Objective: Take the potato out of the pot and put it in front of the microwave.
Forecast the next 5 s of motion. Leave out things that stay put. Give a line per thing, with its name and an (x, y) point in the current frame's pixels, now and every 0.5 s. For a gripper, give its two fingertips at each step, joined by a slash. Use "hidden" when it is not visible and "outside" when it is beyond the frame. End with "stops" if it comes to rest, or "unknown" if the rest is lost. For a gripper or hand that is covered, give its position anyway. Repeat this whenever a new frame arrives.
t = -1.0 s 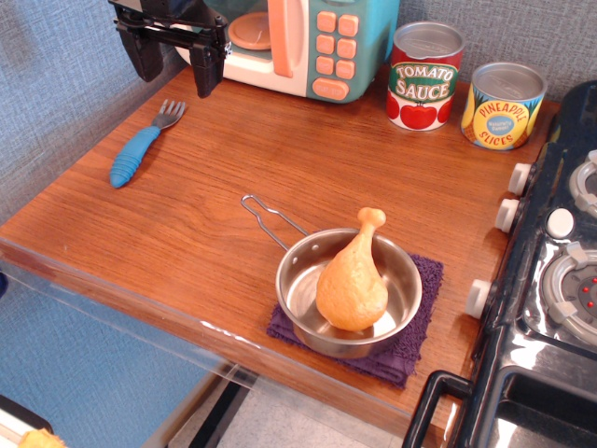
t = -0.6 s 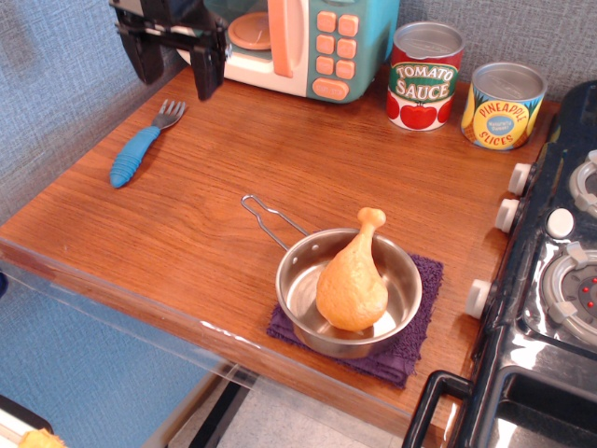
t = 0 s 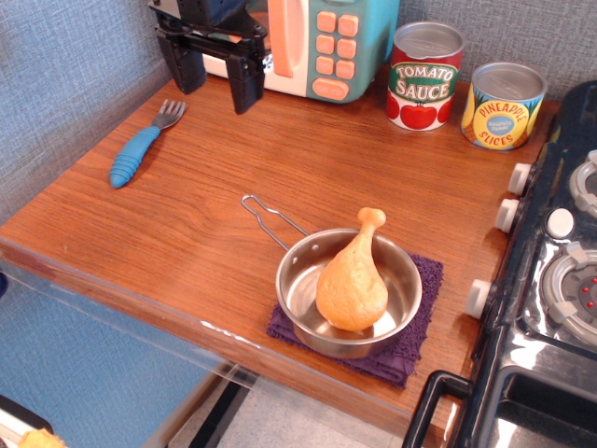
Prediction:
orange toy chicken drumstick: (354, 282) (354, 282) (354, 282) (354, 282) (354, 286) (358, 290) (382, 228) (324, 112) (249, 105) (232, 139) (233, 152)
black robot gripper: (189, 91)/(243, 110) (238, 148)/(295, 176) (271, 204)/(336, 242) (298, 247)/(368, 281) (314, 285)/(391, 316) (321, 294)/(391, 328) (353, 228)/(419, 265) (297, 114)/(352, 136) (226, 109)/(272, 127) (209, 142)/(256, 160) (209, 150)/(260, 170)

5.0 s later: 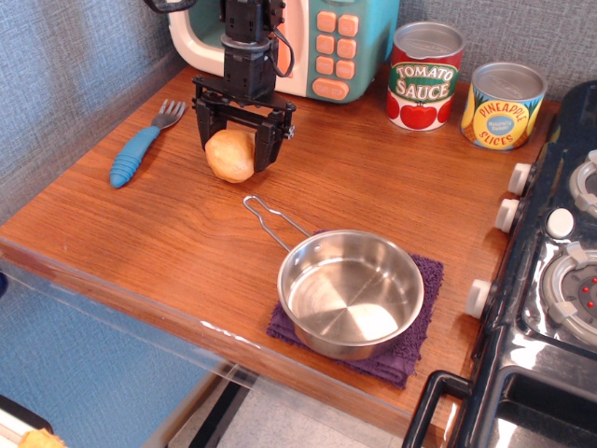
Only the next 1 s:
black robot gripper: (209, 150)/(260, 170) (219, 99)/(272, 118) (220, 82)/(274, 103)

